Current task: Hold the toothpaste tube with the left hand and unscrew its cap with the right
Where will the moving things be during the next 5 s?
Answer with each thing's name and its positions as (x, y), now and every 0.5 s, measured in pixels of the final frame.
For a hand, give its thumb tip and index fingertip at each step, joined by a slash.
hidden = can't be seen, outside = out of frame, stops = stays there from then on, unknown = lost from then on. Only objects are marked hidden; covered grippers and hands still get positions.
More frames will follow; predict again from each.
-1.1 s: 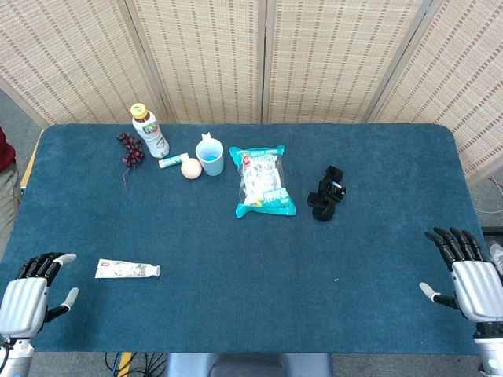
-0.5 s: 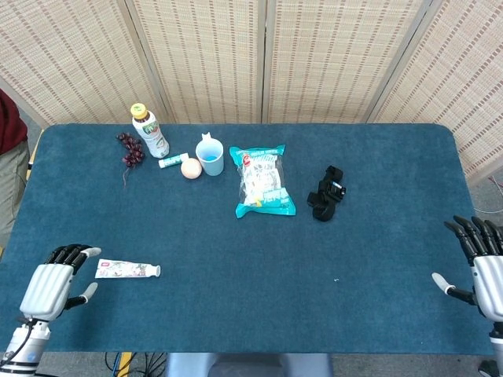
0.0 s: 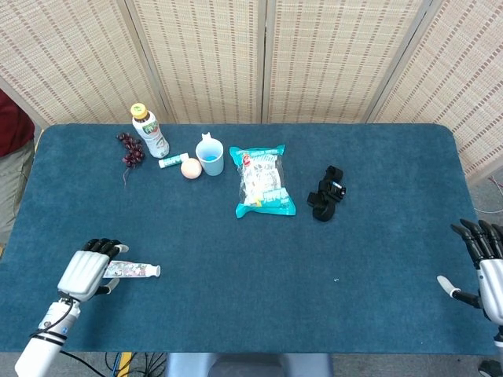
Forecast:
white toothpaste tube: (127, 269) (127, 269) (127, 269) (129, 269) (134, 263) (154, 254) (176, 246) (194, 239) (200, 235) stops
left robot hand: (118, 280)/(127, 249) (125, 282)/(133, 257) (132, 281)/(138, 260) (134, 277)/(139, 263) (139, 269)/(143, 257) (157, 259)/(160, 248) (178, 251)/(181, 240) (196, 244)/(199, 233) (202, 240)/(205, 229) stops
right robot hand: (439, 277)/(451, 225) (444, 279)/(459, 227) (449, 281)/(464, 229) (447, 281)/(462, 229) (428, 279)/(434, 228) (373, 266)/(360, 229) (318, 257)/(297, 231) (274, 253)/(252, 235) (252, 249)/(232, 235) (244, 249)/(226, 236) (243, 248)/(225, 234)

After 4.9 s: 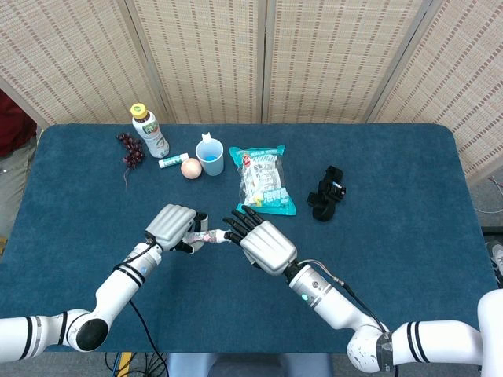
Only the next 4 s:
white toothpaste tube: (200, 237) (199, 237) (200, 237) (199, 237) (196, 238) (191, 238) (185, 237) stops
left robot hand: (203, 242)/(206, 231) (203, 241)/(206, 230) (203, 241)/(205, 230) (202, 241)/(205, 230) (201, 241)/(204, 230) (194, 241)/(197, 230) (182, 241)/(187, 230) (169, 240)/(182, 213) (114, 240)/(119, 209)
right robot hand: (243, 248)/(225, 235) (246, 245)/(228, 232) (251, 243)/(233, 229) (251, 242)/(233, 228) (251, 241)/(234, 227) (273, 237)/(255, 221) (313, 232)/(295, 212) (354, 228)/(339, 206) (402, 235)/(392, 202)

